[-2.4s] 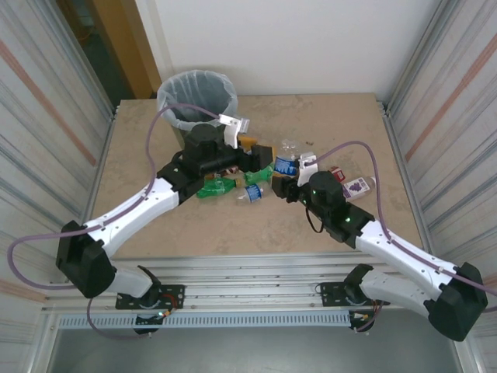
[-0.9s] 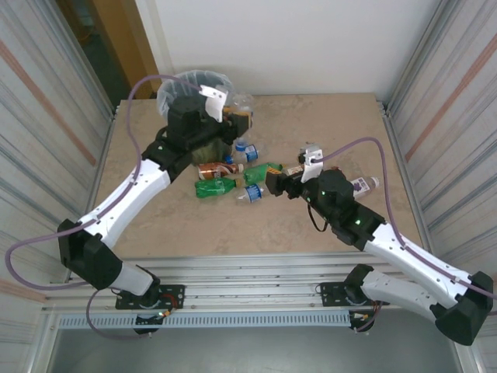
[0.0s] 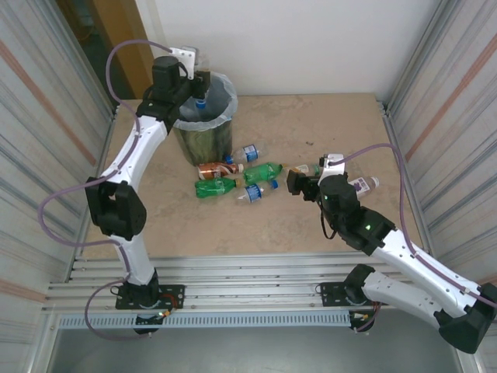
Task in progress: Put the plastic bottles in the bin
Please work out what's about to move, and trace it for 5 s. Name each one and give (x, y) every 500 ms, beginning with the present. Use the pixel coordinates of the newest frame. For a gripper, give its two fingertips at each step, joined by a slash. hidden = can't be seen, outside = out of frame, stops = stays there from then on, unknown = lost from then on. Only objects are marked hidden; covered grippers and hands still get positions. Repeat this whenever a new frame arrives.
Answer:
clear water bottle with blue label: (201, 82) (204, 96) (206, 111) (207, 113) hidden hidden hidden (207, 113) stops
robot's left gripper: (195, 71)/(205, 73) (193, 81)/(207, 81) (194, 81)/(210, 81) (186, 79)/(209, 80) (182, 98)/(210, 101) (181, 128)/(209, 130) (181, 130)/(208, 130) (183, 131)/(210, 131) stops
robot's right gripper: (296, 169)/(326, 169) (299, 170)/(329, 172) (303, 169)/(332, 173) (321, 171)/(348, 183) (337, 178)/(359, 196) (351, 184)/(369, 205) (353, 174)/(369, 195) (349, 174)/(365, 194) (347, 183)/(362, 201) (347, 185)/(361, 201) (344, 187)/(359, 203)

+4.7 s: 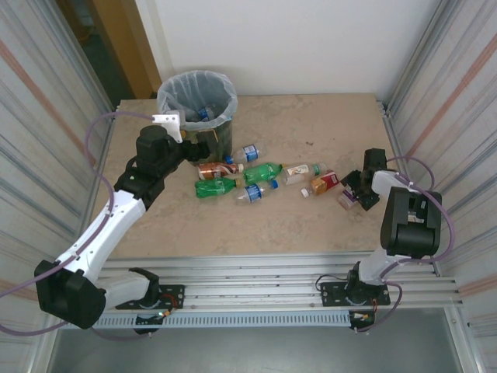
bottle with purple grape label: (356, 191) (356, 192) (351, 172) (334, 156) (295, 151) (273, 150) (271, 148) (269, 148) (268, 146) (253, 127) (223, 95)
robot's left gripper: (186, 132)/(212, 132) (186, 132)/(212, 132) (188, 133)/(214, 133) (208, 126)/(233, 131) (256, 120)/(275, 136) (263, 128)/(280, 141) (262, 130)/(276, 139) (263, 134)/(275, 142) (267, 138)/(275, 143) (251, 117)/(261, 122) (212, 80)/(223, 85)
robot's right gripper: (346, 185)/(361, 201) (346, 189)/(358, 202) (346, 186)/(359, 198) (320, 161)/(337, 165) (284, 164)/(302, 157) (265, 166)/(282, 154) (264, 164)/(281, 151) (263, 164)/(280, 151) (262, 164)/(279, 151) (269, 156)/(297, 140) (293, 152)/(325, 145)

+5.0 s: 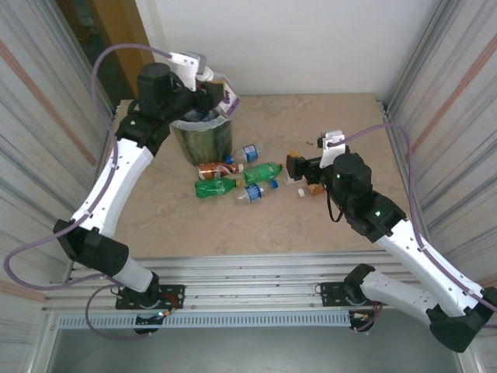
bottle with purple grape label: (221, 92) (201, 83) (188, 88) (186, 100) (189, 104) (192, 105) stops
robot's left gripper: (211, 80)/(223, 84) (186, 53)/(199, 57) (178, 74)/(191, 77) (178, 85)/(190, 88) (178, 93)/(190, 96) (174, 94)/(193, 97) (175, 94)/(195, 97) (167, 88)/(197, 91) (178, 113)/(208, 117) (188, 136)/(215, 138) (189, 136)/(216, 137)
robot's right gripper: (294, 152)/(326, 145) (314, 160)/(347, 162) (326, 165)/(357, 173) (326, 167)/(356, 176) (328, 167)/(358, 177) (327, 167)/(357, 177) (327, 168)/(357, 179) (330, 171)/(358, 184) (327, 174)/(352, 190) (321, 176)/(343, 193) (314, 177)/(333, 192)

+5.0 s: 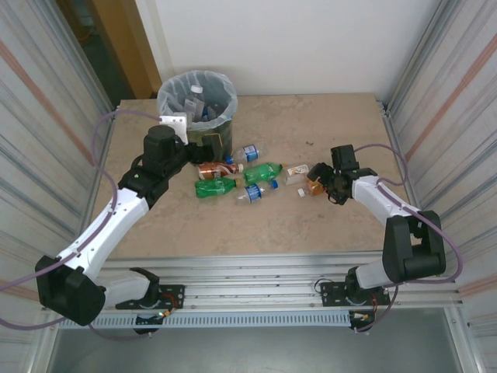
bottle with red and orange label: (318, 185) (319, 186) (322, 187) (316, 178) (310, 169) (304, 161) (296, 160) (287, 159) (283, 159) (277, 159) (277, 159)
robot's left gripper: (189, 136)/(216, 137) (190, 137)/(217, 138) (190, 137)/(217, 138) (190, 137)/(217, 138) (191, 137)/(217, 138) (209, 133)/(233, 138) (251, 139)/(269, 152) (265, 142)/(279, 157) (272, 147)/(285, 161) (277, 148)/(287, 159) (279, 148)/(287, 157)
robot's right gripper: (314, 177)/(333, 192) (310, 180)/(327, 194) (310, 183)/(326, 196) (311, 185)/(322, 194) (307, 183)/(321, 188) (291, 169)/(306, 168) (278, 167)/(293, 162) (274, 168)/(288, 162) (272, 167)/(286, 160) (267, 169)/(281, 162) (267, 169)/(282, 161)

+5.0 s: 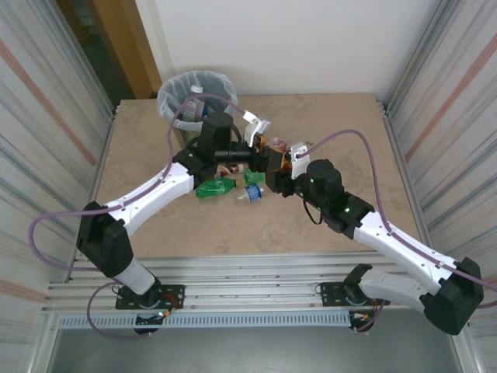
bottle with red and orange label: (277, 159) (260, 146) (231, 113) (202, 78) (203, 89) (203, 88) hidden hidden hidden hidden hidden
robot's left gripper: (279, 148)/(287, 157) (267, 140)/(278, 148) (227, 96)/(243, 105) (194, 66)/(212, 71) (197, 78)/(213, 81) (196, 76)/(212, 79) (194, 79)/(216, 82) (192, 80)/(215, 83) (180, 81)/(208, 85) (185, 120)/(213, 123) (182, 129)/(210, 130)
robot's right gripper: (267, 169)/(282, 161) (268, 168)/(295, 155) (282, 164)/(311, 155) (286, 165)/(315, 160) (287, 164)/(316, 160) (288, 164)/(317, 160) (289, 163)/(318, 160) (292, 162)/(321, 162) (301, 164)/(326, 174) (292, 163)/(315, 177) (288, 165)/(310, 178)

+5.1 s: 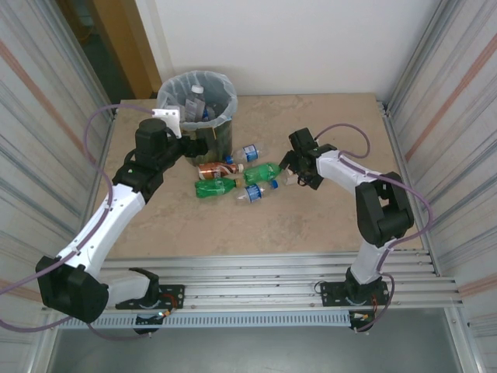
clear bottle with green neck band: (304, 173) (304, 174) (305, 175) (306, 176) (302, 169) (294, 157) (279, 149) (260, 152) (256, 153) (256, 152) (242, 133)
robot's left gripper: (183, 129)/(210, 130) (182, 130)/(209, 130) (182, 132)/(209, 132) (183, 132)/(209, 132) (183, 132)/(210, 132) (187, 132)/(212, 132) (194, 131)/(218, 131) (226, 126)/(245, 131) (244, 134)/(257, 139) (252, 136)/(258, 139) (238, 120)/(246, 124)
robot's right gripper: (288, 166)/(310, 180) (287, 168)/(309, 182) (291, 176)/(311, 187) (291, 178)/(305, 185) (293, 181)/(306, 186) (285, 167)/(299, 169) (272, 164)/(287, 161) (254, 170)/(268, 163) (253, 171)/(267, 163) (254, 170)/(268, 161) (257, 164)/(286, 152)

